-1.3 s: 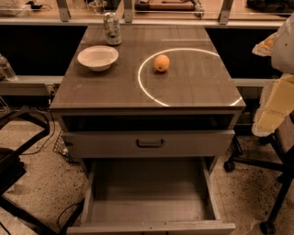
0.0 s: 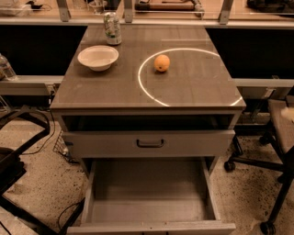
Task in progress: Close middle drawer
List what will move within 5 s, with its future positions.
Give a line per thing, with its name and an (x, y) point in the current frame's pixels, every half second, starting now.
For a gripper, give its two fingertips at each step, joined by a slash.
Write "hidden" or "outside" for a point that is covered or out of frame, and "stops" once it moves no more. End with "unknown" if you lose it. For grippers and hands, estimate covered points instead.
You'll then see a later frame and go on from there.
gray drawer with black handle: (150, 195) (150, 195) (150, 195) (150, 195) (150, 195) (150, 195) (150, 195) (150, 195) (150, 194) (150, 190) (150, 181)
robot gripper with yellow fingers: (282, 112)/(284, 115) (272, 162)/(274, 166) (265, 182)/(267, 185) (256, 192)/(258, 195) (243, 217)/(245, 219) (234, 233)/(237, 233) outside outside outside (187, 227)/(184, 231) (178, 215)/(177, 220)

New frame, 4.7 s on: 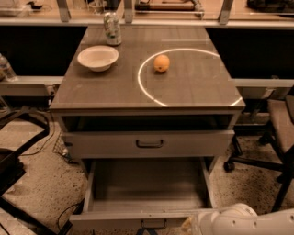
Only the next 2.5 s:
gray drawer with black handle: (150, 185) (150, 180) (150, 179) (150, 170) (150, 162) (150, 157)
robot gripper with yellow fingers: (183, 223)/(181, 228) (177, 214)/(176, 220) (175, 212)/(175, 218) (171, 204)/(170, 209) (166, 196)/(166, 201) (164, 190)/(163, 196)

